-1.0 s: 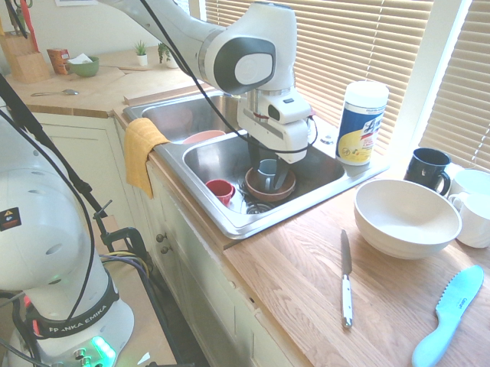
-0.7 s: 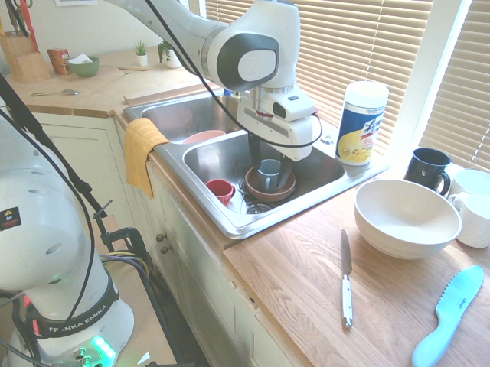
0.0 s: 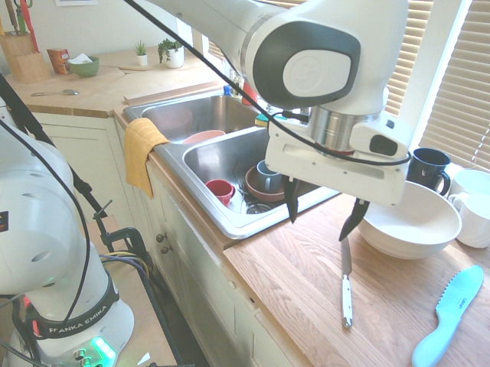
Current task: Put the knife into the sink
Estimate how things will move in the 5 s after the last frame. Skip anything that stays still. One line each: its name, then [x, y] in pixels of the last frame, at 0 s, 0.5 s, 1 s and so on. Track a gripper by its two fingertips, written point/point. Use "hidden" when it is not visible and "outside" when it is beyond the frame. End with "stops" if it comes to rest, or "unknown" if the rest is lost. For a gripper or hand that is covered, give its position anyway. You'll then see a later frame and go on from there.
white-handled knife: [346, 279] [346, 279] [346, 279] [346, 279] [346, 279] [353, 277] [349, 260] [328, 222] [298, 173] [278, 158] [272, 182]
robot gripper: [292, 223]/[340, 241] [309, 271]/[358, 293] [317, 291]/[364, 315] [321, 294]/[361, 314] [330, 298]/[353, 310] [336, 301]/[347, 307] [330, 286]/[338, 291] [309, 243]/[317, 247] [280, 184]/[285, 187] [258, 167]/[263, 170] [252, 191]/[256, 194]

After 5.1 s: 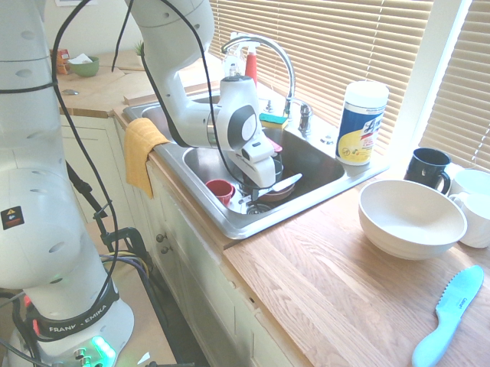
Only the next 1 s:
robot gripper: [250, 197]/[254, 200] [249, 207]/[254, 211] [248, 217]/[254, 221]

